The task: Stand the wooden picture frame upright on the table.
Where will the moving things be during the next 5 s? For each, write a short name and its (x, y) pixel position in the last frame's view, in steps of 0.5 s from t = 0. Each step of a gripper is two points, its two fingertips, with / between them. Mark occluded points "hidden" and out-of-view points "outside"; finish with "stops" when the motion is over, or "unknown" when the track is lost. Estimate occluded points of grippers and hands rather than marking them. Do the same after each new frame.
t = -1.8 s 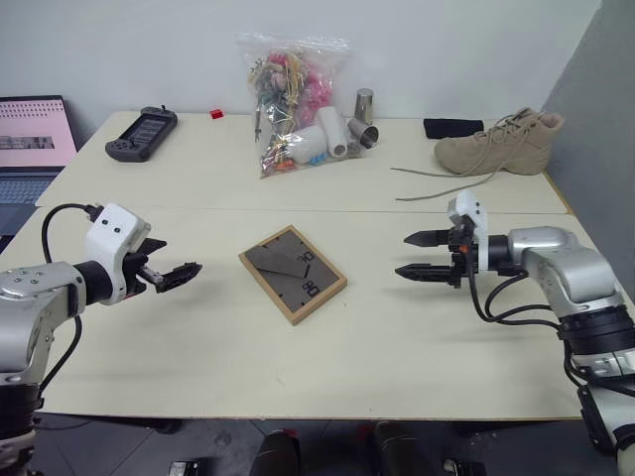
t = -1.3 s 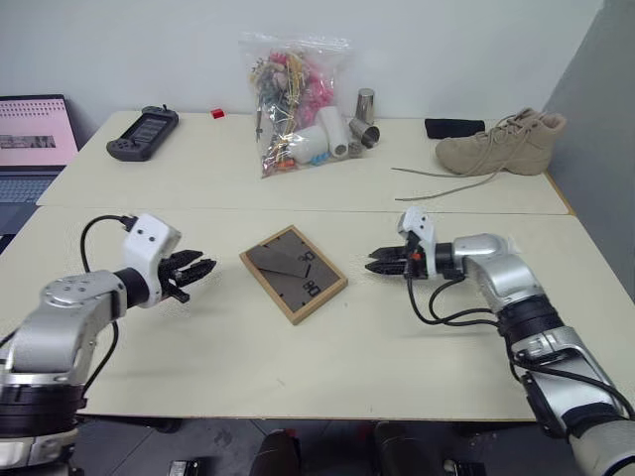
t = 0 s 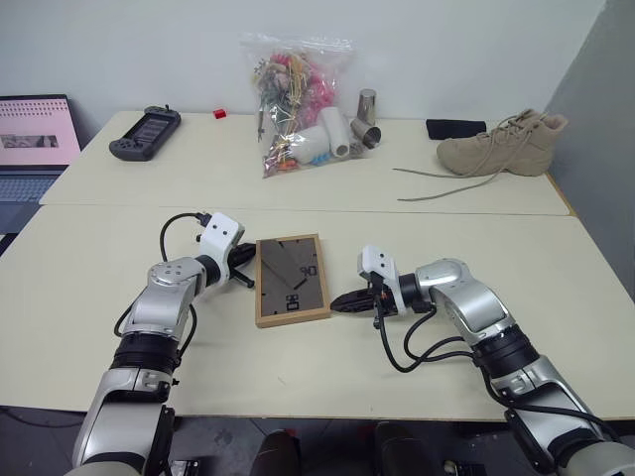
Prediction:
wooden picture frame: (291, 280) (293, 277) (295, 273) (312, 277) (331, 283) (336, 285) (336, 285) (336, 285) (333, 284) (323, 282) (323, 277)
left gripper: (256, 246)/(258, 249) (257, 248)/(259, 251) (259, 250)/(261, 253) (277, 264)/(279, 268) (297, 275)/(298, 279) (291, 280)/(292, 283) (276, 276)/(282, 285) (285, 283)/(287, 290) (302, 289)/(296, 294) (316, 296)/(308, 301) (319, 298)/(313, 302)
right gripper: (331, 303)/(330, 307) (331, 302)/(330, 306) (331, 301)/(331, 305) (366, 279)/(365, 283) (376, 270)/(376, 273) (378, 266)/(378, 269) (377, 256)/(376, 259) (382, 261)/(382, 264) (380, 277)/(380, 280) (359, 284)/(359, 287) (352, 285)/(352, 288)

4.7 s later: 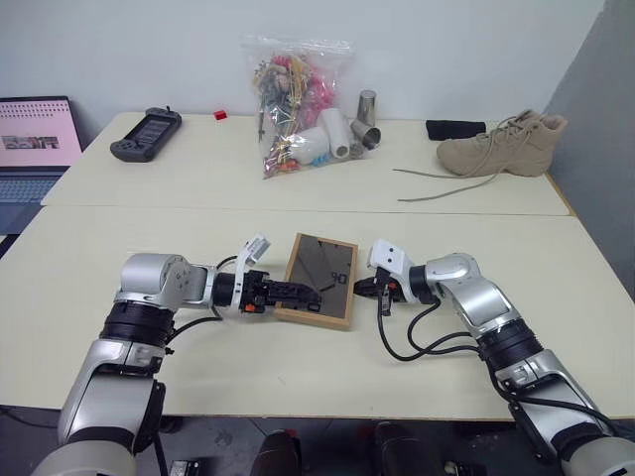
wooden picture frame: (319, 281) (325, 275) (320, 227) (318, 221) (318, 224) (322, 238) (326, 248) (335, 256) (339, 251) (351, 239) (341, 218)
left gripper: (321, 298)/(313, 303) (317, 297)/(314, 301) (316, 255)/(312, 260) (315, 250)/(311, 255) (316, 253)/(312, 258) (317, 266)/(313, 270) (319, 275)/(314, 279) (326, 282)/(321, 286) (317, 276)/(310, 283) (276, 262)/(273, 273) (259, 254)/(288, 284)
right gripper: (351, 287)/(351, 290) (353, 285)/(353, 288) (376, 223)/(372, 233) (338, 206)/(323, 231) (329, 208)/(314, 242) (365, 224)/(356, 262) (391, 233)/(380, 250) (359, 254)/(349, 213) (356, 230)/(351, 220) (365, 238)/(361, 229) (350, 245)/(339, 255)

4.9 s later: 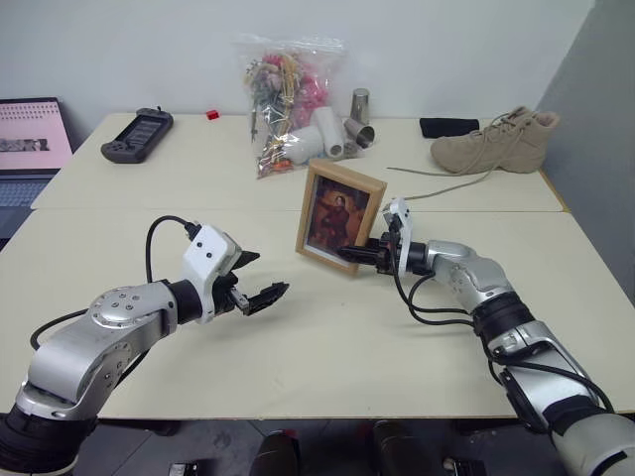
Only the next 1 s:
right gripper: (347, 244)/(336, 252) (363, 251)/(351, 266) (379, 257)/(365, 281)

